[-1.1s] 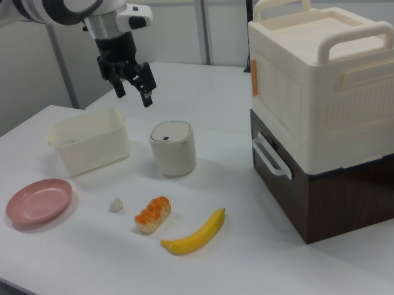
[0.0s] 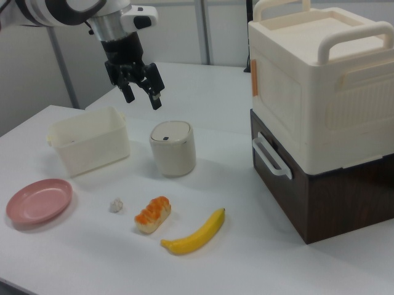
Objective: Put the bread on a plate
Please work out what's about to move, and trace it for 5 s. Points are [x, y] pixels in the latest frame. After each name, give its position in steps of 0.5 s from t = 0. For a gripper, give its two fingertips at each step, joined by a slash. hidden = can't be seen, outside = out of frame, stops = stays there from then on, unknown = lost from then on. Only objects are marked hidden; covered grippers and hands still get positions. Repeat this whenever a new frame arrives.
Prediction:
black robot gripper: [130, 101]/[157, 108] [130, 103]/[156, 110] [129, 106]/[155, 113] [127, 109]/[154, 116] [127, 121]/[156, 124] [135, 146]/[165, 145] [140, 169]/[170, 165] [142, 189]/[171, 183] [144, 205]/[172, 198] [145, 208]/[169, 204] [146, 210]/[165, 211]

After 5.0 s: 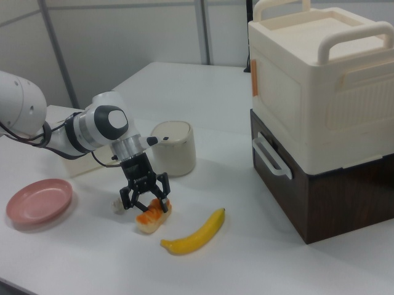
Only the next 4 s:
orange-topped bread roll: [154, 215] [152, 212] [115, 192] [78, 172] [62, 175] [56, 187] [49, 200] stops
black robot gripper: [146, 210]/[166, 211] [149, 204]/[158, 213] [112, 185]/[121, 194] [75, 165]/[83, 174] [56, 164]/[69, 168] [45, 172]/[64, 169] [34, 180]/[60, 169] [65, 141]/[92, 141] [99, 101]/[124, 111]

